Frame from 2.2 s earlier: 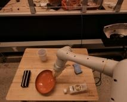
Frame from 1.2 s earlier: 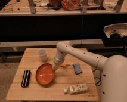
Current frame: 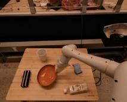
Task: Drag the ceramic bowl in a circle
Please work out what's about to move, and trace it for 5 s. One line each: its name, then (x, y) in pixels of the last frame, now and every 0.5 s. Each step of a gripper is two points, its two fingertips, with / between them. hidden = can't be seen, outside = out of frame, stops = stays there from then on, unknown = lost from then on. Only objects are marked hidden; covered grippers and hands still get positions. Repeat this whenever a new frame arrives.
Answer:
orange ceramic bowl: (47, 75) (38, 82) (42, 79) (47, 77) (50, 78) (50, 84) (47, 87) (42, 85) (45, 78) (52, 76) (55, 80)
robot's right gripper: (57, 74)/(56, 74) (49, 78)/(48, 78) (48, 78)/(47, 78) (56, 74)/(56, 74) (61, 77)/(60, 77) (63, 83)/(62, 83) (57, 85)/(56, 85) (52, 81)/(51, 81) (54, 74)/(53, 75) (63, 75)/(62, 75) (67, 80)/(66, 80)

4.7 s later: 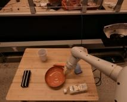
orange ceramic bowl: (55, 77) (54, 83) (43, 90) (42, 86) (47, 77) (52, 77) (54, 84) (47, 87) (40, 83) (43, 75) (50, 73)
robot's right gripper: (65, 76)/(65, 76) (65, 81)/(64, 81) (54, 85)/(54, 86) (52, 81)/(52, 81) (57, 73)/(56, 73) (63, 75)/(62, 75) (66, 82)/(65, 82) (57, 84)/(57, 84) (51, 78)/(50, 79) (52, 70)/(51, 70) (59, 70)/(59, 70)

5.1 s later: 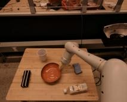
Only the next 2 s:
orange ceramic bowl: (51, 73) (53, 81) (43, 85) (38, 80) (46, 72)
robot's right gripper: (61, 72)/(61, 72) (63, 79)/(63, 79) (54, 81)/(53, 81) (48, 75)/(47, 76) (55, 70)/(55, 70)

